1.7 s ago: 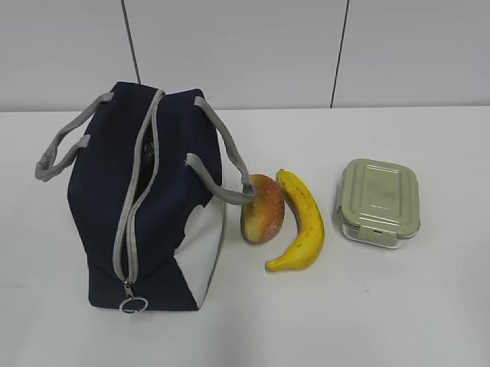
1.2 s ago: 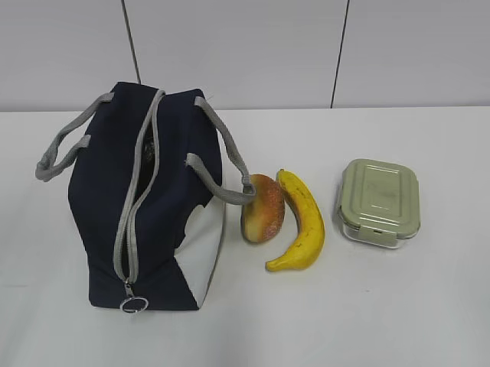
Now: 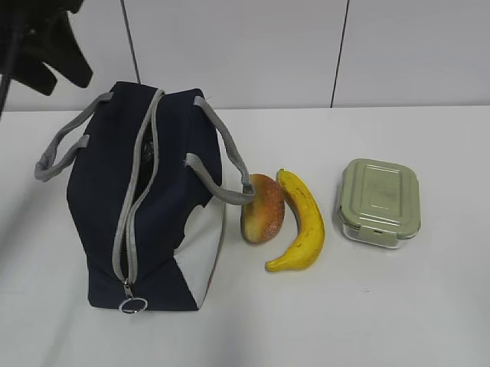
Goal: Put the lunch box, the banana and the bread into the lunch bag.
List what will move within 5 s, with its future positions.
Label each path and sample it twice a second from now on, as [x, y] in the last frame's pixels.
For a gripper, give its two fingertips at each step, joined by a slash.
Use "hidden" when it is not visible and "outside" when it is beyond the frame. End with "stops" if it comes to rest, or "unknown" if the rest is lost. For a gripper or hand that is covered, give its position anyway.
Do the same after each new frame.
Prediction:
robot's left gripper: [55, 88]/[84, 81] [80, 110]/[112, 106] [88, 125]/[120, 122] [102, 130]/[113, 129] [107, 130]/[108, 130] [107, 129]/[109, 129] [110, 127]/[110, 127] [112, 124]/[112, 124] stops
robot's right gripper: outside outside outside outside outside outside outside outside [416, 235]/[458, 234] [427, 197]/[461, 211] [420, 199]/[445, 218]

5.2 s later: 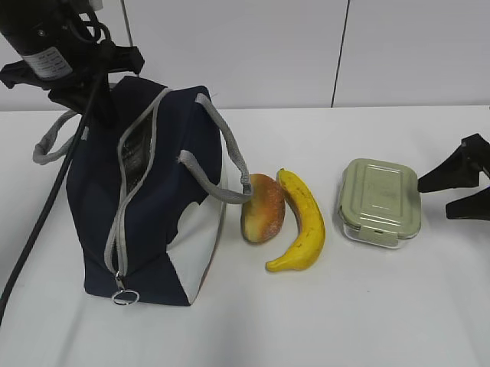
navy lunch bag with grey handles: [143, 193] [143, 193] [143, 193] [143, 193] [143, 193] [143, 193] [148, 192] [172, 187] [185, 183] [185, 184] [183, 187]
lunch box with green lid: [379, 203] [379, 203] [379, 203] [377, 203] [373, 202] [369, 176] [351, 116] [290, 51] [249, 83] [219, 136] [210, 155]
robot's left gripper: [112, 123]/[112, 123] [112, 123]/[112, 123] [112, 123]/[112, 123] [112, 123]/[112, 123] [112, 123]/[112, 122] [112, 122]/[112, 122] [119, 122]/[120, 122] [152, 112]/[153, 112] [171, 101]/[171, 101] [165, 103]/[165, 103] [146, 112]/[146, 112]
robot's right gripper: [418, 194]/[443, 213] [410, 185]/[437, 211] [397, 191]/[420, 219] [390, 194]/[410, 221] [382, 202]/[397, 227] [380, 180]/[388, 198] [367, 125]/[374, 144] [298, 46]/[305, 72] [255, 83]/[268, 108] [239, 137]/[258, 155] [218, 154]/[239, 171]

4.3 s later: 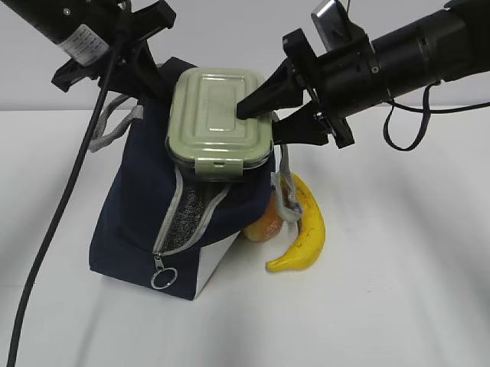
navy lunch bag with grey handles: [185, 183] [185, 185] [180, 188] [177, 190] [176, 191] [176, 192] [175, 193] [171, 193] [168, 194] stops
lunch box with green lid: [220, 124] [217, 151] [199, 156] [187, 170] [183, 183] [182, 189] [180, 196] [174, 199] [166, 202] [162, 203] [162, 203]
robot's left gripper: [169, 101]/[170, 101] [153, 109]/[153, 109] [146, 117]/[146, 117] [148, 123]/[149, 123] [150, 123]/[150, 123] [151, 124]/[151, 124] [150, 126]/[150, 126] [140, 132]/[141, 132] stops
robot's right gripper: [236, 124]/[254, 143] [232, 149]/[251, 167] [198, 147]/[219, 164] [183, 166]/[203, 182] [186, 187]/[205, 202] [180, 186]/[205, 205] [173, 185]/[200, 209] [165, 150]/[193, 172] [199, 103]/[233, 115] [284, 159]/[322, 159] [307, 224]/[346, 221]

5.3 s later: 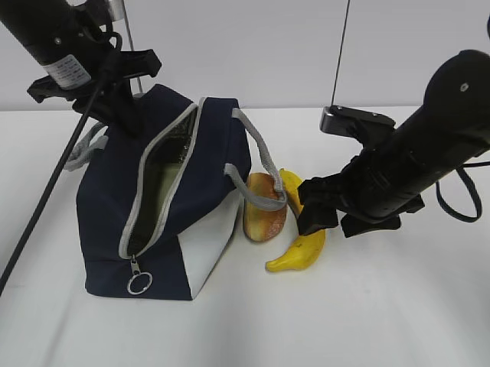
yellow banana: [302, 222] [303, 222] [305, 223] [309, 222] [322, 194] [331, 104] [272, 119] [214, 134] [211, 156] [197, 147] [183, 157]
robot's right gripper: [301, 236]/[338, 233] [288, 227]/[323, 226] [294, 229]/[325, 226] [300, 239]/[324, 236] [332, 202]/[354, 195] [314, 107]/[339, 104] [226, 114]/[250, 121] [183, 143]/[206, 157] [210, 171]/[233, 180] [189, 157]/[211, 171] [179, 165]/[199, 181]

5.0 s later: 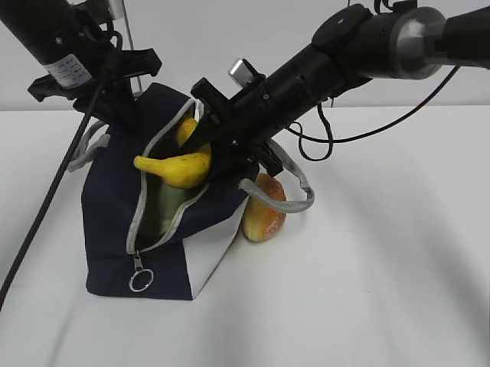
yellow banana: [183, 156] [181, 172] [173, 187] [167, 190] [166, 190] [166, 190] [164, 190] stops
golden bread roll: [264, 207] [264, 207] [264, 207] [264, 207] [264, 207] [264, 207] [264, 207] [264, 207] [264, 206] [263, 212] [328, 171]
robot's right gripper: [178, 165]/[198, 181] [168, 159]/[207, 184] [187, 134]/[219, 152] [264, 111]/[300, 112] [307, 196]/[346, 194] [279, 223]/[314, 227] [256, 231]/[292, 236] [249, 206]/[289, 213] [241, 200]/[280, 208] [245, 210]/[274, 216] [313, 170]/[340, 177]

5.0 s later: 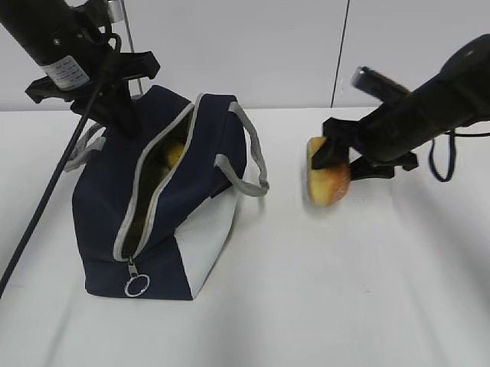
navy lunch bag with grey handles: [162, 194] [166, 193] [175, 191] [180, 190] [182, 190] [182, 190] [182, 190] [181, 190] [180, 190] [194, 188] [236, 184]
yellow banana: [161, 192] [165, 191] [173, 189] [179, 189] [180, 188] [178, 189] [176, 189] [175, 189] [175, 188] [175, 188] hidden
golden bread roll: [328, 171] [309, 114] [225, 99] [202, 146] [201, 174] [205, 178] [208, 178] [207, 178] [206, 176] [216, 171] [247, 163]
robot's left gripper: [136, 135]/[136, 135] [139, 134]/[139, 134] [162, 124]/[162, 124] [164, 123]/[164, 123] [164, 124]/[164, 123] [164, 125]/[164, 125] [161, 127]/[161, 127] [160, 127]/[161, 127] [160, 127]/[160, 127] [170, 118]/[170, 118] [239, 113]/[239, 113]
robot's right gripper: [313, 170]/[340, 177] [289, 98]/[310, 120] [206, 83]/[227, 112] [188, 149]/[212, 171] [179, 157]/[211, 191] [210, 104]/[236, 140] [254, 143]/[286, 159] [249, 144]/[280, 161] [237, 161]/[261, 173] [249, 162]/[250, 163] [294, 121]/[294, 121]

